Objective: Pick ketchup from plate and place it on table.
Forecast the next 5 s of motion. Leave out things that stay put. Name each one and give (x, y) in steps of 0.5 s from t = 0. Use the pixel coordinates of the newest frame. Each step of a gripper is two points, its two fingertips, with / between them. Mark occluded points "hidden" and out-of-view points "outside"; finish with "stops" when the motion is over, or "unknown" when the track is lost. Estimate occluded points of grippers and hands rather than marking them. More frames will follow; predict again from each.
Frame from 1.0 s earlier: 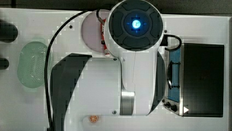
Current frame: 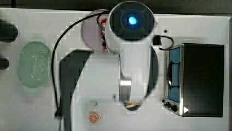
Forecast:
red ketchup bottle: (106, 37) (106, 37) (106, 37) hidden hidden hidden (107, 37) (113, 40) (124, 46) (132, 58) (126, 77)
gripper: (129, 60)/(111, 45) (124, 59)/(107, 52) (120, 52)/(104, 48) (117, 40)/(101, 38) (116, 41)/(102, 38) (115, 35)/(102, 33) (114, 34)/(104, 32) (118, 40)/(107, 38) (130, 33)/(115, 28) (145, 61)/(131, 55) (135, 78)/(124, 73)

